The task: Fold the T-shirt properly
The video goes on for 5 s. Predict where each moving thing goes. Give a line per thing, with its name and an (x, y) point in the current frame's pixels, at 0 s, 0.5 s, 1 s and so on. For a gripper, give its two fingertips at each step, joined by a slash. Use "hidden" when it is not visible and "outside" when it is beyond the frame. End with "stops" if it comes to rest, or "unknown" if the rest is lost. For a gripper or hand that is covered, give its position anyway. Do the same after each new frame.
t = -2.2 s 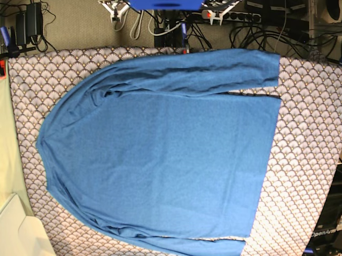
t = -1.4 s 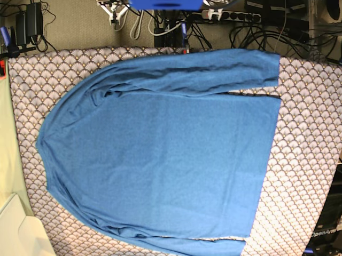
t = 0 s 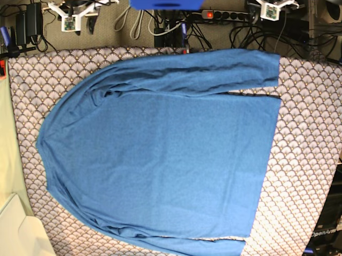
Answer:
blue long-sleeved T-shirt: (163, 151) (163, 151) (163, 151) (163, 151) (163, 151) (163, 151) (164, 151) (163, 152) (163, 154) (162, 155) (161, 158)
robot's left gripper: (255, 23)/(250, 22) (291, 43)/(280, 44) (288, 49)/(275, 53) (287, 58)/(274, 63) (280, 55)/(267, 59) (277, 57)/(268, 60) (273, 62)/(273, 62) (271, 72)/(270, 72) (273, 88)/(272, 88) (274, 99)/(273, 99) (275, 104)/(274, 104)
robot's right gripper: (92, 32)/(82, 33) (87, 42)/(76, 43) (85, 43)/(75, 44) (85, 43)/(75, 44) (85, 43)/(75, 44) (85, 43)/(75, 44) (84, 45)/(74, 46) (90, 62)/(79, 65) (91, 81)/(75, 85) (100, 77)/(84, 80) (97, 81)/(90, 82)

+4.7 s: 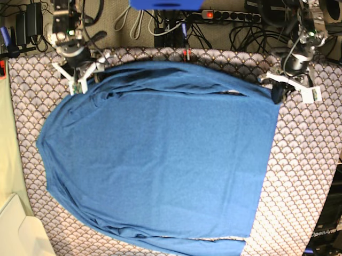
blue long-sleeved T-shirt: (161, 156) (161, 159) (160, 163) (161, 166) stops
robot's left gripper: (275, 102)/(274, 103) (275, 105)/(274, 105) (273, 122)/(272, 122) (286, 126)/(285, 126) (283, 118)/(282, 119) (282, 124)/(281, 124) (274, 131)/(273, 132) (281, 132)/(267, 139) (287, 114)/(273, 121) (286, 109)/(273, 117) (277, 105)/(264, 113)
robot's right gripper: (100, 80)/(85, 82) (94, 81)/(93, 81) (89, 98)/(88, 98) (87, 125)/(86, 125) (89, 124)/(88, 124) (91, 132)/(90, 132) (91, 131)/(90, 131) (91, 130)/(90, 130) (94, 127)/(86, 128) (100, 127)/(84, 128) (99, 123)/(83, 125)

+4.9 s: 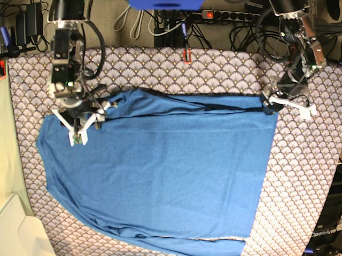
blue long-sleeved T-shirt: (161, 167) (161, 167) (161, 167) (161, 167) (161, 167) (161, 165) (161, 163) (162, 153) (163, 144) (163, 140) (161, 149)
robot's left gripper: (278, 105)/(265, 113) (273, 108)/(260, 115) (266, 108)/(265, 108) (269, 108)/(269, 108) (269, 107)/(269, 107) (274, 111)/(274, 112) (275, 104)/(274, 105) (274, 92)/(274, 92) (281, 76)/(281, 76) (281, 74)/(281, 74) (285, 99)/(284, 99)
robot's right gripper: (100, 125)/(84, 126) (100, 110)/(84, 112) (106, 105)/(90, 106) (110, 103)/(95, 103) (109, 104)/(99, 105) (97, 100)/(96, 100) (96, 96)/(94, 96) (94, 80)/(93, 80) (95, 65)/(93, 66) (95, 65)/(93, 65) (92, 87)/(90, 87)

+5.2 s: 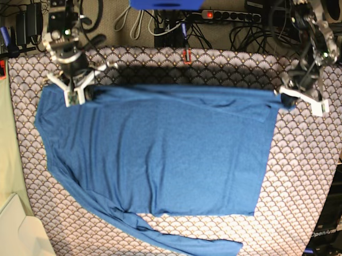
blue long-sleeved T-shirt: (160, 153) (159, 159) (158, 162) (157, 162) (157, 163) (157, 163) (157, 163) (157, 163) (157, 162) (158, 162) (160, 161)
robot's left gripper: (285, 107)/(285, 107) (285, 125)/(284, 125) (276, 141)/(276, 141) (273, 143)/(272, 143) (286, 141)/(272, 149) (286, 129)/(272, 137) (277, 126)/(263, 134) (266, 132)/(251, 139) (259, 132)/(258, 132) (266, 130)/(265, 131) (271, 129)/(269, 129)
robot's right gripper: (91, 99)/(89, 99) (94, 116)/(92, 117) (92, 127)/(90, 127) (91, 129)/(89, 130) (93, 128)/(86, 130) (98, 128)/(83, 132) (99, 122)/(83, 126) (71, 119)/(56, 121) (58, 117)/(43, 118) (57, 102)/(38, 104) (61, 96)/(42, 98)

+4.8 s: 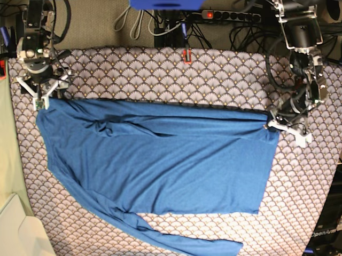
blue long-sleeved T-shirt: (160, 161) (160, 161) (161, 161) (161, 162) (161, 162) (162, 156) (163, 148) (165, 138) (166, 134) (166, 130) (166, 128)
robot's left gripper: (270, 129)/(269, 130) (271, 129)/(269, 130) (271, 128)/(269, 128) (271, 128)/(269, 128) (272, 125)/(270, 125) (271, 116)/(270, 117) (269, 98)/(268, 98) (283, 93)/(282, 93) (282, 85)/(281, 85) (282, 84)/(281, 85) (285, 80)/(277, 82)
robot's right gripper: (61, 95)/(42, 97) (65, 104)/(46, 106) (58, 119)/(40, 121) (56, 117)/(43, 118) (46, 114)/(44, 115) (46, 101)/(44, 102) (48, 87)/(47, 88) (46, 80)/(44, 81) (48, 73)/(46, 73) (48, 68)/(47, 69) (50, 67)/(44, 70)

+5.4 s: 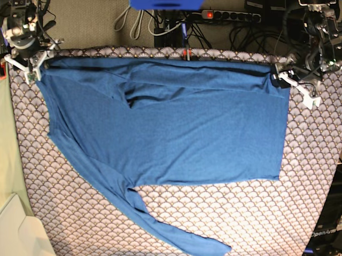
robot's left gripper: (289, 80)/(273, 83) (309, 84)/(295, 89) (314, 124)/(299, 131) (295, 160)/(280, 166) (283, 166)/(268, 171) (285, 165)/(270, 170) (294, 172)/(279, 178) (272, 172)/(254, 173) (262, 171)/(261, 172) (259, 173)/(258, 173) (278, 172)/(277, 172)
robot's right gripper: (47, 66)/(33, 70) (37, 87)/(23, 90) (66, 142)/(51, 147) (91, 177)/(77, 182) (89, 182)/(76, 185) (91, 169)/(77, 172) (83, 170)/(82, 170) (83, 170)/(82, 170) (83, 170)/(82, 170) (84, 168)/(83, 168) (72, 171)/(71, 171)

